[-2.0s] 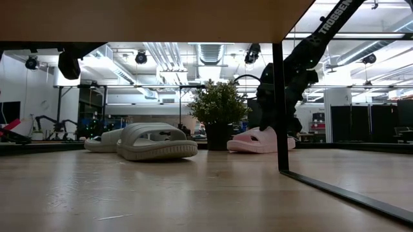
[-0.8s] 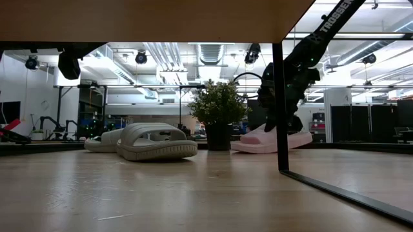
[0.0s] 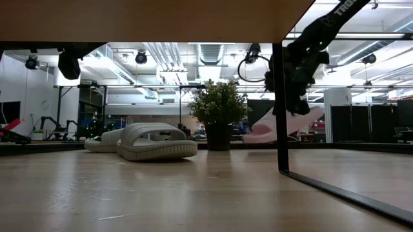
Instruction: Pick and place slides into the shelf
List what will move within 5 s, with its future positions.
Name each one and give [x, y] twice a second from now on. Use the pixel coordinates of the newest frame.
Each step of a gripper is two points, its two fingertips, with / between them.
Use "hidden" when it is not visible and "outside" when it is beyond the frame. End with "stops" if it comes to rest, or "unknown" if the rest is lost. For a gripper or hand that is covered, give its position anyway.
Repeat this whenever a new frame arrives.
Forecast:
pink slide sandal: [282, 126] [288, 91] [283, 45] [276, 23] hidden hidden hidden hidden hidden hidden hidden
robot's right gripper: [275, 114]/[275, 115] [280, 79]/[281, 79] [280, 24]/[280, 25] outside outside outside outside outside outside outside outside

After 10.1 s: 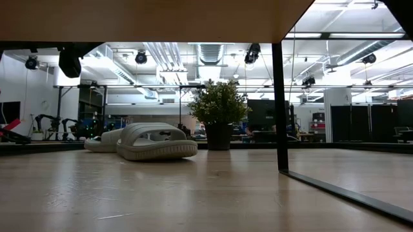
robot's left gripper: [116, 38]/[115, 28] [116, 38]/[115, 28] [116, 38]/[115, 27] [116, 38]/[115, 28] [117, 39]/[116, 29] [117, 39]/[116, 29] [116, 39]/[116, 29] [116, 39]/[116, 29] [116, 39]/[116, 29] [120, 38]/[120, 28] [131, 37]/[135, 15]
robot's right gripper: outside outside outside outside outside outside outside outside outside [301, 2]/[301, 2] [298, 17]/[298, 17]

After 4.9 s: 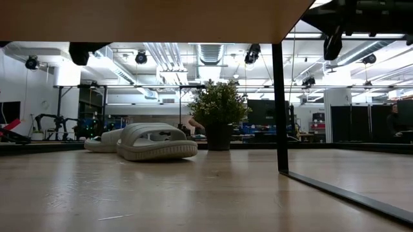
robot's left gripper: [128, 36]/[131, 15] [139, 42]/[144, 23] [157, 6]/outside [139, 44]/[151, 35] [123, 89]/[137, 81] [104, 110]/[120, 107] [119, 109]/[134, 105] [132, 114]/[146, 109] [111, 120]/[126, 119] [106, 131]/[122, 132] [116, 132]/[131, 128]

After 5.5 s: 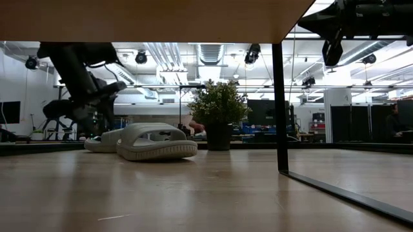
beige slide sandal: [124, 141] [124, 141] [131, 141] [134, 139] [136, 137] [137, 135] [140, 126] [142, 117] [153, 73] [140, 39] [134, 32]
robot's left gripper: [107, 130]/[122, 124] [110, 131]/[125, 125] [122, 134]/[136, 127] [126, 135]/[138, 125] [129, 131]/[139, 120] [135, 123]/[135, 123] [137, 102]/[137, 102] [134, 91]/[134, 91] [131, 53]/[131, 53] [122, 15]/[122, 15] [119, 9]/[119, 9]
robot's right gripper: [298, 24]/[298, 24] [298, 24]/[298, 24] [298, 24]/[298, 24] [298, 25]/[298, 25] [298, 25]/[298, 25] [298, 25]/[298, 25] [298, 26]/[298, 26] [298, 26]/[298, 26] [298, 25]/[298, 25] [300, 3]/[298, 13] outside/[260, 0]

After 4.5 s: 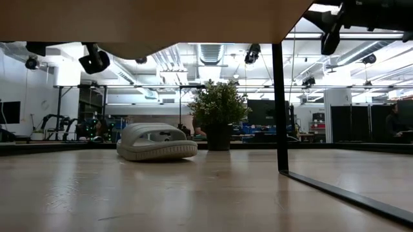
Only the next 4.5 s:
beige slide sandal: [140, 39] [134, 32] hidden hidden hidden hidden hidden hidden hidden hidden
robot's left gripper: [122, 15]/[122, 15] [119, 9]/[119, 9] outside outside outside outside outside outside outside outside
robot's right gripper: [300, 3]/[298, 13] outside/[260, 0] outside outside outside outside outside outside outside outside

